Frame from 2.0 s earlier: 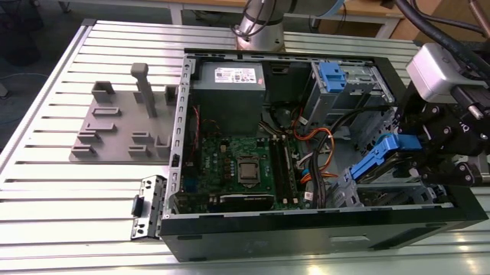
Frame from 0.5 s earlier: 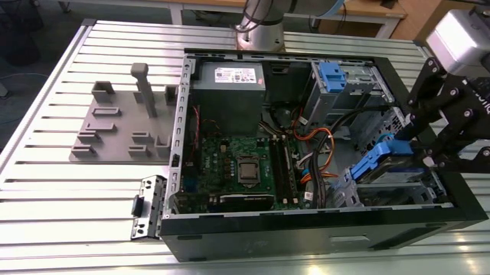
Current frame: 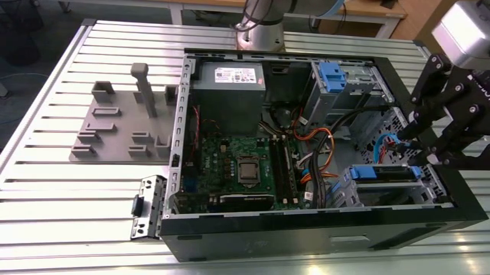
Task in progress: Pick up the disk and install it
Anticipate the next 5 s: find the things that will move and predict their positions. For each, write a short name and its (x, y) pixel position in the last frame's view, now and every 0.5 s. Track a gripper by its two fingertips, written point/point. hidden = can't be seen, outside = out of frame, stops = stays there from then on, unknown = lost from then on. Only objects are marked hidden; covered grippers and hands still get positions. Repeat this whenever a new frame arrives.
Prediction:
gripper: (403, 138)/(413, 161) (403, 137)/(413, 160) (402, 146)/(406, 156) (400, 154)/(400, 154) (400, 158)/(400, 158) (408, 159)/(408, 159) (416, 158)/(416, 159) (422, 158)/(423, 158) stops

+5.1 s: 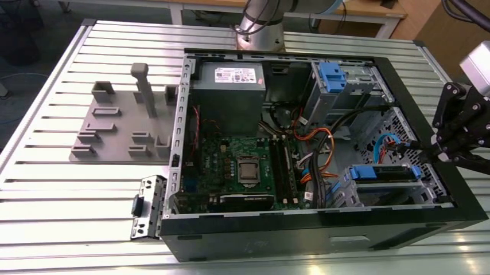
gripper: (425, 158)/(425, 158) (430, 157)/(430, 157) (436, 156)/(436, 156) (442, 155)/(442, 155) (437, 151)/(437, 151) (428, 146)/(428, 146) (424, 146)/(425, 146) (424, 146)/(424, 146) (422, 141)/(426, 151) (421, 139)/(428, 153) (417, 134)/(424, 148)

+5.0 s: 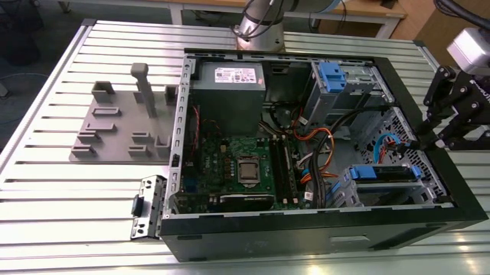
gripper: (417, 134)/(424, 148) (413, 133)/(420, 146) (411, 136)/(418, 150) (410, 138)/(417, 151) (411, 141)/(415, 149) (412, 143)/(414, 147) (410, 143)/(412, 147) (408, 147)/(410, 151) (408, 153)/(410, 157) (408, 158)/(410, 162) (407, 162)/(409, 166)

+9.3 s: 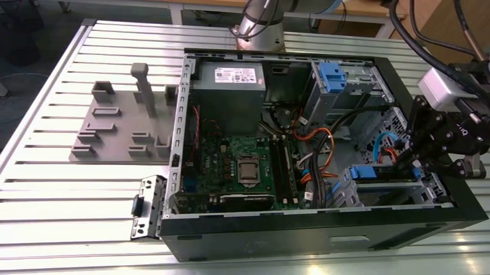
gripper: (401, 161)/(403, 165) (401, 163)/(403, 167) (402, 164)/(403, 168) (401, 165)/(402, 169) (400, 166)/(402, 170) (399, 166)/(401, 170) (399, 163)/(403, 172) (405, 161)/(409, 170) (409, 159)/(413, 167) (416, 150)/(416, 150) (416, 149)/(416, 149)

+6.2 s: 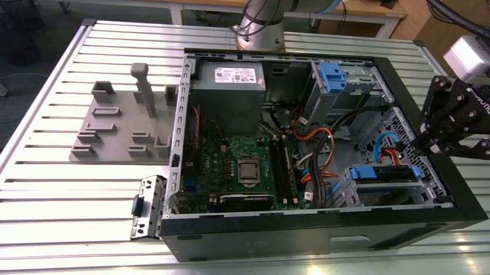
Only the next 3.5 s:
gripper: (415, 146)/(418, 152) (413, 142)/(421, 156) (410, 140)/(419, 158) (401, 139)/(409, 157) (398, 141)/(407, 159) (398, 141)/(406, 159) (399, 144)/(405, 157) (401, 149)/(402, 152)

